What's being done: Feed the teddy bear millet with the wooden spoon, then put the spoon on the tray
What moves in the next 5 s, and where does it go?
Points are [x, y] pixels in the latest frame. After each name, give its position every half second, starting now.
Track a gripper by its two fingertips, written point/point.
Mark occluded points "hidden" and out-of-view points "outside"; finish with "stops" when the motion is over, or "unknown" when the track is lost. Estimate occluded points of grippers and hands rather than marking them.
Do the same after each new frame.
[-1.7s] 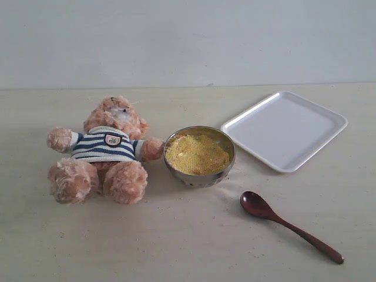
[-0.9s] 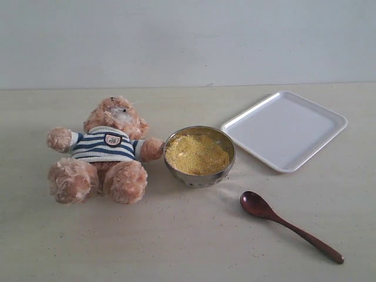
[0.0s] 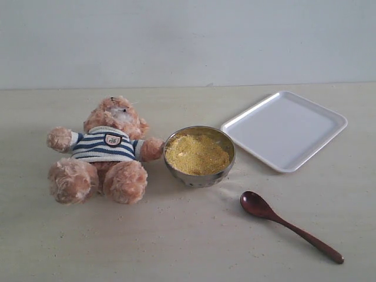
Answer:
teddy bear in striped sweater: [104, 151] [104, 151] [104, 151] [104, 151] [104, 151] [104, 151] [105, 152] [111, 151] [102, 152] [82, 180] [72, 204]
robot's left gripper: outside outside [10, 130]/[48, 120] [52, 141]/[84, 139] [37, 149]/[72, 152] [68, 157]/[98, 152] [69, 155]/[104, 151] [88, 161]/[117, 158] [91, 145]/[100, 145] [73, 170]/[82, 170] [53, 205]/[63, 206]

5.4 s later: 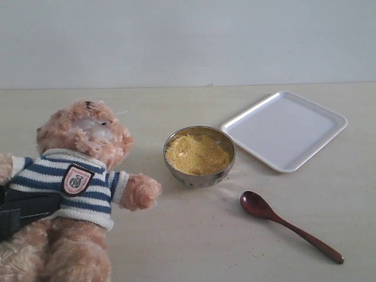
teddy bear in striped sweater: [68, 200] [66, 199] [65, 198] [64, 197] [63, 196] [63, 196] [58, 193] [58, 193] [59, 191] stops
dark wooden spoon: [289, 226] [289, 226] [289, 226] [289, 226] [289, 226] [289, 226] [289, 226] [289, 226] [272, 175] [254, 124] [244, 132]
robot's left gripper: [50, 200]/[61, 202] [50, 200]/[61, 201] [48, 198]/[59, 199] [48, 197]/[58, 198] [45, 196]/[56, 198] [44, 196]/[55, 197] [40, 193]/[52, 194] [40, 193]/[52, 194] [40, 191]/[52, 192] [42, 188]/[53, 189] [42, 188]/[54, 189]
robot's right gripper: outside outside [321, 183]/[349, 166] [305, 218]/[326, 200] [315, 240]/[333, 218] [313, 247]/[331, 225] [311, 252]/[329, 231] [301, 252]/[314, 238] [289, 206]/[295, 199] [271, 132]/[272, 123] [252, 141]/[252, 132]

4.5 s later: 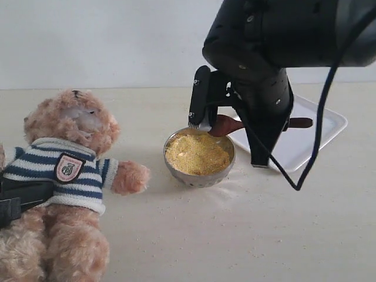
teddy bear in striped sweater: [60, 188] [60, 188] [60, 189] [60, 189] [60, 189] [60, 187] [63, 193] [68, 201] [74, 198] [82, 196] [84, 194]
dark wooden spoon: [254, 124] [244, 132] [235, 140] [229, 148] [229, 144] [219, 140] [190, 126] [154, 121] [132, 130] [149, 131] [152, 125]
robot's left gripper: [42, 188]/[53, 189] [42, 188]/[54, 189] [42, 188]/[54, 189] [42, 188]/[54, 189] [42, 188]/[54, 189] [42, 186]/[54, 187] [38, 194]/[50, 194] [50, 201]/[61, 201] [60, 198]/[70, 198] [71, 196]/[79, 196] [75, 194]/[83, 194]
robot's right gripper: [271, 132]/[272, 123] [252, 141]/[252, 132] [252, 144]/[252, 136] [243, 156]/[242, 147] [242, 153]/[244, 144] [233, 149]/[238, 142] [202, 145]/[206, 136] [177, 135]/[182, 127] [150, 148]/[155, 138] [176, 141]/[179, 132] [173, 137]/[174, 127]

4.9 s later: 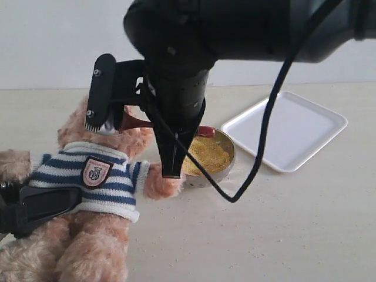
dark wooden spoon: [152, 125] hidden hidden hidden hidden [188, 78] [202, 73] [249, 119] [264, 152] [276, 177] [270, 183]
robot's right gripper: [174, 137]/[175, 127] [177, 108]/[175, 97] [193, 114]/[191, 104] [172, 105]/[170, 94] [182, 104]/[181, 93] [216, 92]/[222, 83] [210, 101]/[218, 96] [253, 144]/[260, 140] [264, 178]/[272, 175] [278, 204]/[286, 200] [273, 210]/[281, 206]

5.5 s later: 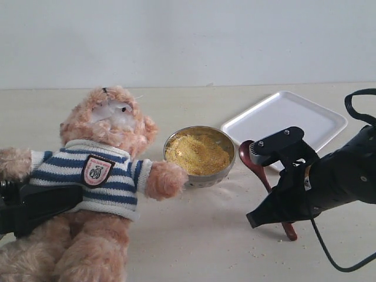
dark wooden spoon: [267, 187] [274, 184] [280, 180] [279, 179] [276, 178] [279, 160] [265, 95] [256, 128] [246, 135] [242, 145] [238, 152]
robot's right gripper: [271, 211]/[278, 207] [266, 205]/[273, 202] [284, 202]/[291, 199] [281, 198]/[289, 195] [279, 198]/[287, 195] [283, 180]/[291, 177] [277, 111]/[282, 102] [269, 134]/[269, 124] [262, 140]/[262, 131] [258, 153]/[258, 144] [255, 166]/[254, 157]

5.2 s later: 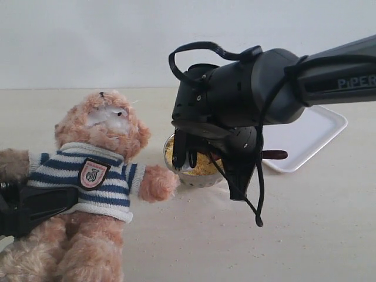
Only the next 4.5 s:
teddy bear in striped sweater: [81, 193] [81, 193] [81, 193] [81, 194] [81, 196] [83, 195] [86, 195] [88, 195] [90, 204] [90, 204]
dark wooden spoon: [236, 153] [236, 145] [233, 139] [208, 123] [183, 107] [168, 112] [154, 119] [141, 126] [240, 89] [281, 186]
robot's left gripper: [71, 194]/[79, 195] [71, 194]/[79, 195] [71, 194]/[79, 195] [71, 194]/[79, 196] [71, 196]/[80, 198] [71, 196]/[80, 198] [79, 195]/[87, 197] [80, 196]/[87, 198] [80, 204]/[87, 207] [80, 205]/[87, 208]
robot's right gripper: [252, 163]/[252, 154] [254, 168]/[255, 159] [246, 152]/[248, 143] [240, 137]/[243, 128] [202, 122]/[205, 111] [194, 135]/[197, 124] [181, 138]/[181, 128] [181, 114]/[180, 103] [250, 114]/[256, 104] [291, 216]/[298, 208]

